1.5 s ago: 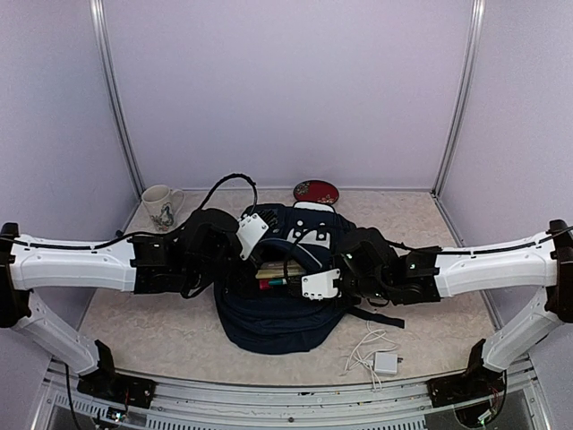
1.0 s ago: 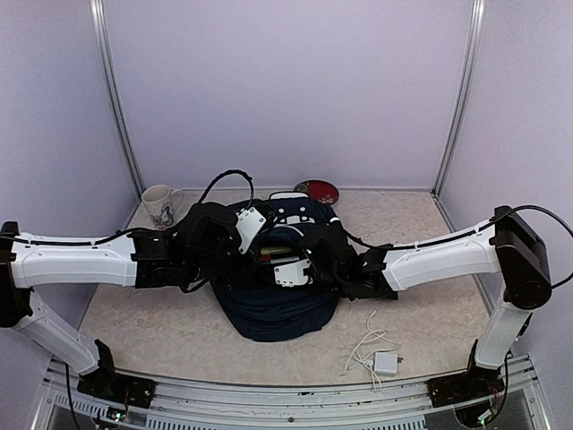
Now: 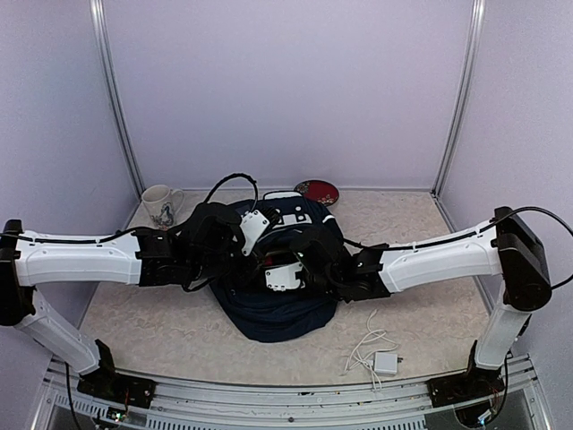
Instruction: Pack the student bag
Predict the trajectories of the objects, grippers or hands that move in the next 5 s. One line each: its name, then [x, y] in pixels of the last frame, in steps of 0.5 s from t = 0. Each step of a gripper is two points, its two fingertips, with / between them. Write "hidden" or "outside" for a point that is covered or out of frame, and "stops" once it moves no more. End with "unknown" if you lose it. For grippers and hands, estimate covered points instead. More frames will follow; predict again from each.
navy backpack: [275, 266] [278, 271] [281, 275] stops
white charger with cable: [378, 357] [378, 357] [378, 357] [378, 357] [378, 357] [377, 359] [376, 360] [367, 349] [327, 297] [314, 283] [302, 269]
white marker with teal cap: [278, 267] [284, 275] [288, 281] stops
robot's left gripper: [265, 252]/[266, 253] [265, 250]/[266, 251] [273, 254]/[274, 255] [273, 257]/[274, 258] [273, 260]/[274, 261] [274, 263]/[275, 263] [275, 263]/[276, 264] [274, 263]/[275, 264] [274, 259]/[275, 260] [276, 257]/[276, 258] [273, 252]/[274, 253]
robot's right gripper: [295, 270]/[293, 256] [288, 282]/[287, 257] [310, 309]/[318, 261] [342, 355]/[368, 327] [355, 384]/[378, 350] [369, 381]/[390, 347] [371, 379]/[381, 361] [356, 372]/[367, 353] [313, 315]/[317, 290] [294, 300]/[301, 278] [295, 275]/[302, 252]

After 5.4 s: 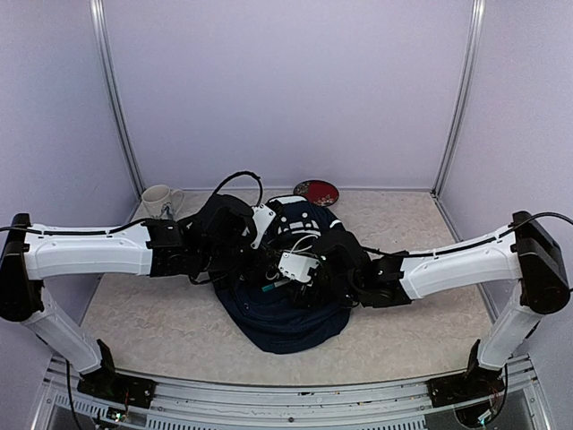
navy backpack: [283, 273] [283, 273] [283, 273] [283, 273] [283, 273] [283, 273] [282, 272] [281, 271] [280, 271] [279, 271] [273, 266]
white charger with cable: [295, 261] [296, 268] [292, 271] [292, 271] [287, 270] [286, 268] [286, 256] [286, 259] [292, 271] [290, 273] [281, 267]
robot's left gripper: [272, 251]/[272, 252] [272, 252]/[273, 253] [271, 253]/[272, 253] [271, 252]/[271, 252] [271, 252]/[272, 253] [273, 254]/[274, 255] [273, 254]/[274, 255] [273, 257]/[274, 257] [276, 265]/[276, 266] stops
robot's right gripper: [288, 289]/[302, 249] [285, 293]/[300, 251] [274, 295]/[289, 262] [292, 303]/[309, 276] [302, 277]/[311, 264] [293, 290]/[297, 288] [281, 258]/[285, 256] [283, 259]/[290, 255] [302, 275]/[309, 267] [295, 275]/[296, 274] [295, 263]/[295, 263]

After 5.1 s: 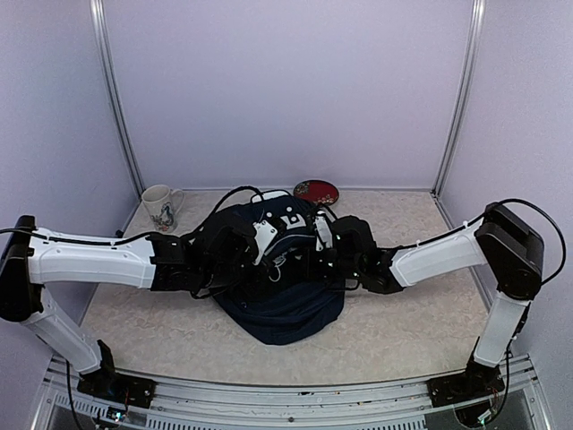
navy backpack: [272, 265] [271, 264] [271, 264] [271, 264] [271, 264] [271, 264] [272, 266] [274, 277] [276, 293] stops
white charger with cable: [279, 266] [287, 276] hidden hidden hidden hidden hidden hidden hidden hidden hidden
robot's left gripper: [273, 266]/[274, 267] [274, 283]/[275, 284] [269, 285]/[288, 309] [221, 243]/[241, 249] [216, 290]/[222, 292] [229, 289]/[240, 295] [234, 290]/[235, 291] [252, 309]/[252, 309] [298, 327]/[299, 328] [308, 310]/[320, 340] [205, 263]/[235, 271]
robot's right gripper: [289, 256]/[289, 256] [303, 270]/[310, 269] [332, 273]/[346, 271] [330, 287]/[348, 286] [333, 280]/[350, 278] [334, 278]/[351, 275] [333, 279]/[349, 276] [330, 286]/[347, 284] [327, 264]/[344, 261] [335, 252]/[352, 248] [349, 252]/[359, 249]

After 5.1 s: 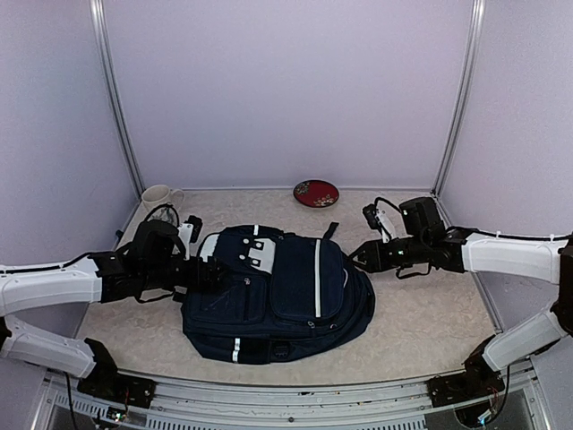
robot's left gripper: [198, 265]/[228, 269] [191, 279]/[219, 279] [198, 281]/[222, 281] [197, 280]/[222, 281] [195, 279]/[221, 280] [226, 263]/[249, 283] [265, 299]/[280, 331] [274, 294]/[288, 328] [279, 299]/[288, 324] [289, 309]/[289, 310] [284, 303]/[285, 304]
robot's right gripper: [349, 259]/[358, 257] [336, 280]/[337, 280] [310, 279]/[310, 279] [343, 261]/[349, 261] [352, 267]/[358, 266] [324, 325]/[332, 321] [310, 338]/[320, 333] [306, 334]/[316, 330] [310, 332]/[310, 331] [318, 320]/[318, 320] [346, 300]/[347, 300]

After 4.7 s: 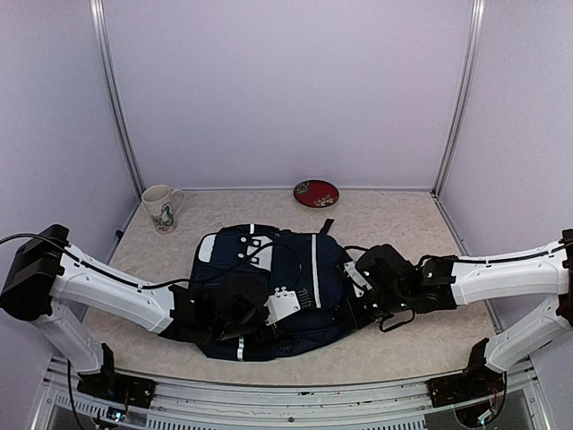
navy backpack: [273, 293] [270, 292] [261, 294] [257, 293] [254, 291] [252, 286] [250, 288] [249, 288] [248, 288] [247, 288] [254, 291]
robot's left gripper: [286, 307]/[286, 308] [281, 303]/[282, 304] [276, 304]/[277, 305] [231, 279]/[254, 298] [186, 284]/[214, 283] [204, 246]/[236, 252] [223, 246]/[255, 264] [233, 321]/[256, 346] [241, 318]/[253, 331] [249, 324]/[250, 325] [257, 328]/[258, 329]
robot's right gripper: [338, 314]/[339, 314] [345, 288]/[345, 288] [332, 265]/[332, 265] [323, 281]/[323, 281] [317, 288]/[318, 288] [287, 327]/[287, 327] [265, 328]/[265, 328] [266, 329]/[266, 329] [268, 330]/[268, 330] [285, 317]/[286, 317] [333, 282]/[333, 281]

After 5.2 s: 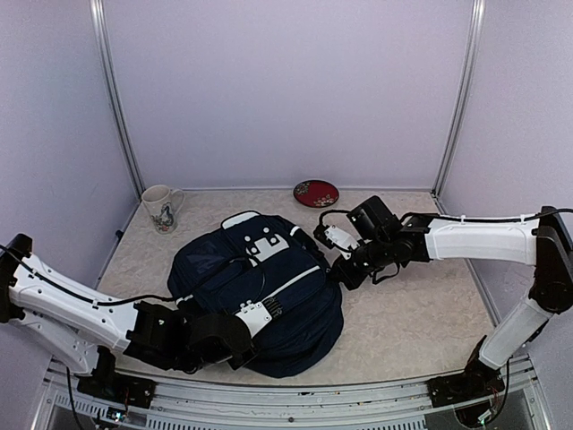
navy backpack: [257, 292] [255, 292] [255, 294] [246, 303] [251, 306] [252, 305] [252, 305] [253, 304] [254, 301] [257, 296] [264, 288]
robot's left gripper: [260, 329]/[260, 330] [250, 326]/[261, 345] [183, 274]/[204, 274] [183, 279]/[200, 278] [215, 236]/[240, 244] [238, 308]/[257, 334] [258, 316]/[272, 349] [260, 324]/[267, 343] [268, 332]/[268, 334] [272, 324]/[273, 325] [257, 281]/[279, 314]
robot's right gripper: [333, 274]/[333, 273] [320, 263]/[320, 263] [322, 287]/[322, 286] [297, 324]/[297, 323] [282, 339]/[282, 339] [285, 335]/[285, 335] [288, 337]/[288, 336] [287, 335]/[288, 334] [295, 329]/[295, 328] [303, 307]/[303, 307] [312, 288]/[329, 270]

